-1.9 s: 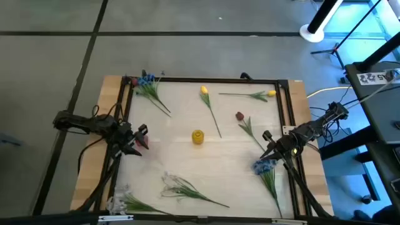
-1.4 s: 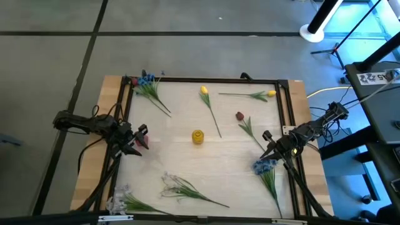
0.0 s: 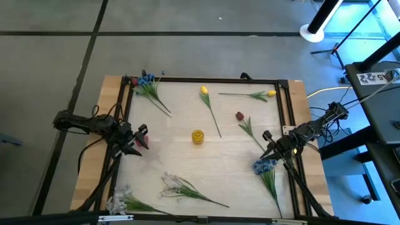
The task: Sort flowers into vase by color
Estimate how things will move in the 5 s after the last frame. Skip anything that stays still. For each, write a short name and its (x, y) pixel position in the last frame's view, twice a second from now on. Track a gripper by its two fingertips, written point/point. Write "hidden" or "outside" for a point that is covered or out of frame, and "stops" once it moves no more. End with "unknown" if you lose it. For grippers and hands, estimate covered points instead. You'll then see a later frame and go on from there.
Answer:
yellow tulip: (209, 106) (209, 106) (209, 106) (209, 106) (209, 106) (209, 106) (205, 107) (195, 109) (181, 109) (180, 114) (180, 120)
robot's left gripper: (148, 149)/(141, 155) (148, 149)/(141, 155) (148, 149)/(141, 155) (148, 149)/(141, 155) (148, 149)/(141, 155) (148, 149)/(141, 155) (148, 149)/(141, 155) (148, 149)/(141, 155) (141, 141)/(135, 149) (149, 133)/(145, 141) (165, 130)/(163, 138)
robot's right gripper: (260, 160)/(259, 159) (260, 160)/(259, 159) (265, 157)/(264, 156) (248, 140)/(248, 139) (221, 122)/(225, 116) (215, 127)/(219, 122) (218, 124)/(218, 124) (216, 112)/(216, 111) (210, 120)/(210, 120) (209, 125)/(209, 125) (206, 134)/(206, 134)

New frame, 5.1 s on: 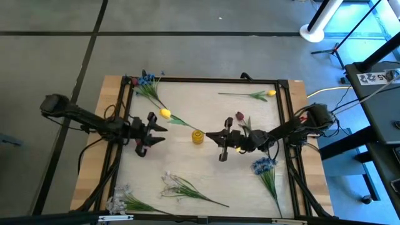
yellow tulip: (180, 121) (182, 119) (178, 120) (178, 121) (185, 114) (193, 106) (195, 108) (197, 109) (198, 110) (198, 112) (198, 115)
robot's left gripper: (169, 131)/(167, 139) (196, 125)/(195, 133) (196, 124)/(196, 126) (191, 123)/(191, 123) (205, 112)/(205, 112) (208, 104)/(208, 104) (214, 107)/(214, 107) (214, 109)/(214, 109) (213, 109)/(213, 109) (212, 110)/(212, 110) (210, 113)/(210, 113)
robot's right gripper: (206, 134)/(206, 134) (205, 134)/(205, 134) (201, 134)/(201, 133) (200, 134)/(206, 122) (209, 146)/(216, 134) (215, 153)/(223, 141) stops

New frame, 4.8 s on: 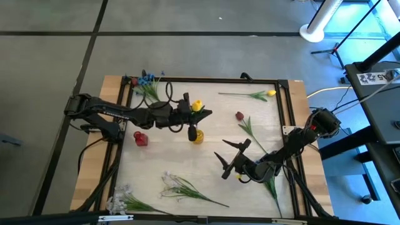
yellow tulip: (198, 114) (198, 116) (187, 117) (179, 126) (185, 128) (187, 125) (188, 127) (188, 127) (187, 127) (188, 131) (189, 130)
yellow glass vase: (198, 137) (198, 137) (198, 137) (195, 141) (193, 145) stops
robot's left gripper: (212, 112)/(212, 112) (207, 116)/(207, 118) (191, 118)/(194, 128) (184, 130)/(182, 141) (192, 128)/(191, 140) (197, 124)/(197, 136) (197, 127)/(198, 132) (199, 130)/(199, 133) (199, 126)/(198, 138) (201, 131)/(200, 143) (203, 131)/(202, 143)
robot's right gripper: (215, 152)/(223, 140) (215, 147)/(223, 136) (217, 136)/(225, 125) (226, 113)/(234, 103) (229, 96)/(237, 89) (227, 109)/(234, 100) (225, 109)/(232, 100) (223, 107)/(231, 98) (221, 107)/(228, 97) (205, 136)/(207, 123) (189, 140)/(191, 131)

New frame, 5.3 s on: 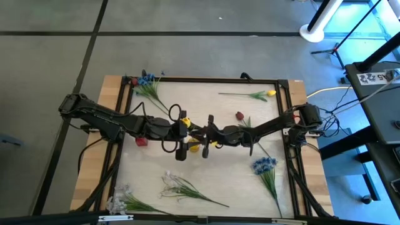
yellow tulip: (189, 129) (191, 127) (188, 123) (185, 122) (182, 123) stops
yellow tulip: (253, 94) (253, 94) (253, 94) (253, 94) (253, 94) (253, 94) (252, 99) (250, 104) (249, 106) (249, 105) (233, 97)
robot's left gripper: (203, 130)/(203, 143) (195, 123)/(196, 135) (176, 116)/(179, 128) (165, 118)/(169, 128) (162, 121)/(167, 131) (163, 121)/(167, 131) (163, 123)/(167, 132) (162, 125)/(166, 135) (164, 125)/(167, 135) (164, 128)/(166, 138) (159, 142)/(158, 152)
robot's right gripper: (189, 134)/(189, 133) (189, 132)/(189, 132) (191, 135)/(191, 133) (202, 136)/(205, 126) (222, 100)/(231, 97) (249, 85)/(256, 89) (245, 92)/(249, 97) (247, 99)/(251, 104) (252, 101)/(257, 106) (253, 104)/(254, 105) (237, 84)/(238, 84)

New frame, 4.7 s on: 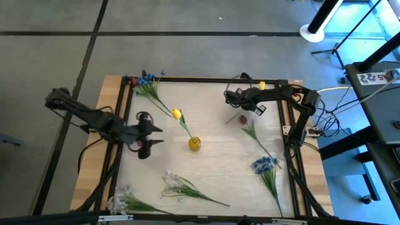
yellow tulip: (248, 101) (223, 95) (193, 122) (191, 126) (188, 127) (187, 125) stops
white flower sprig: (188, 190) (188, 190) (188, 190) (188, 190) (188, 190) (188, 190) (188, 190) (188, 190) (190, 191) (199, 185) (203, 182)
robot's left gripper: (162, 132)/(163, 141) (158, 152)/(156, 161) (160, 157)/(156, 166) (159, 157)/(156, 167) (164, 161)/(160, 171) (164, 162)/(160, 172) (171, 175)/(168, 184) (170, 189)/(168, 199) (170, 190)/(168, 200) (167, 185)/(165, 194) (168, 182)/(167, 192)
robot's right gripper: (251, 99)/(252, 100) (222, 94)/(222, 94) (190, 121)/(190, 121) (188, 122)/(188, 122) (187, 124)/(188, 123) (191, 128)/(196, 121) (197, 161)/(200, 148) (196, 191)/(198, 178) (189, 192)/(190, 182) (206, 179)/(206, 178) (208, 184)/(207, 172)

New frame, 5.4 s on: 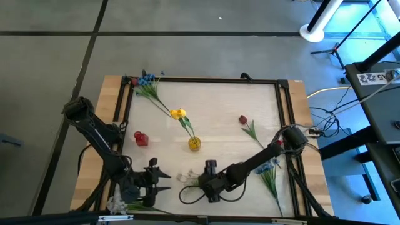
yellow tulip: (187, 122) (187, 122) (187, 122) (187, 122) (187, 122) (187, 122) (187, 122) (188, 120) (190, 117) stops
white flower sprig: (202, 182) (198, 183) (191, 186) (205, 158) (210, 139) (201, 135) (192, 130) (187, 134) (183, 140) (181, 142) (179, 143)
robot's left gripper: (171, 178)/(170, 188) (172, 175)/(171, 185) (162, 173)/(159, 184) (173, 152)/(173, 162) (177, 148)/(177, 158) (176, 143)/(176, 153) (174, 143)/(174, 153) (157, 164)/(156, 173) (148, 191)/(148, 201) (137, 203)/(137, 212) (147, 195)/(147, 196)
robot's right gripper: (203, 185)/(203, 174) (201, 180)/(201, 179) (192, 181)/(192, 180) (200, 163)/(200, 163) (204, 129)/(204, 129) (195, 123)/(195, 123) (188, 131)/(188, 129) (196, 135)/(197, 124) (207, 128)/(209, 113) (208, 128)/(211, 113) (212, 132)/(214, 116)

